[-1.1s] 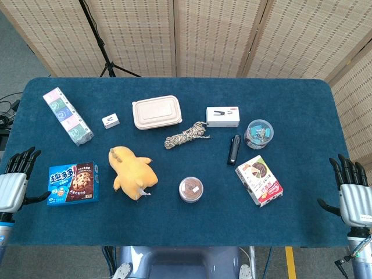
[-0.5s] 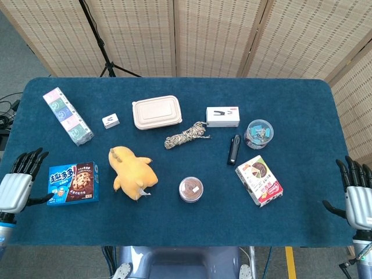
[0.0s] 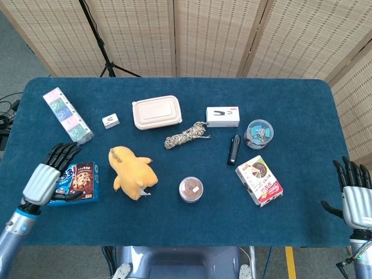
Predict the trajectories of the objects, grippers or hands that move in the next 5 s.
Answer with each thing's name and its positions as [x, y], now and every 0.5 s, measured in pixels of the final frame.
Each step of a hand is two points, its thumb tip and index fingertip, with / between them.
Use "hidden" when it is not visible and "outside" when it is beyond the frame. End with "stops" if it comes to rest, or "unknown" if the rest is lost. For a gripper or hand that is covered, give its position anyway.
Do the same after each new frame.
left robot hand: [83, 192]/[80, 149] [128, 185]/[133, 145] [150, 187]/[158, 152] [160, 206]/[173, 171] [163, 220]/[180, 184] [160, 209]/[175, 172] [154, 186]/[164, 151] [157, 203]/[171, 169] [158, 227]/[177, 192] [157, 219]/[176, 182] [154, 189]/[165, 155]
right robot hand: [321, 202]/[334, 160] [327, 200]/[342, 160] [331, 200]/[346, 160] [329, 200]/[343, 161] [328, 201]/[342, 161] [328, 201]/[341, 161] [327, 201]/[339, 162] [326, 202]/[339, 162] stops

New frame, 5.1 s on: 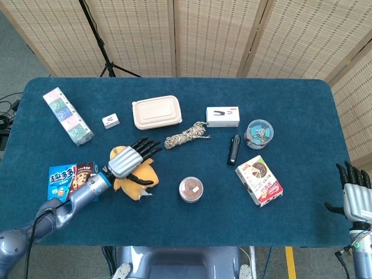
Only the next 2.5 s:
left robot hand: [153, 183]/[162, 149] [156, 198]/[169, 166] [157, 223]/[176, 189] [155, 231]/[177, 194] [127, 206]/[138, 163] [76, 196]/[64, 153]

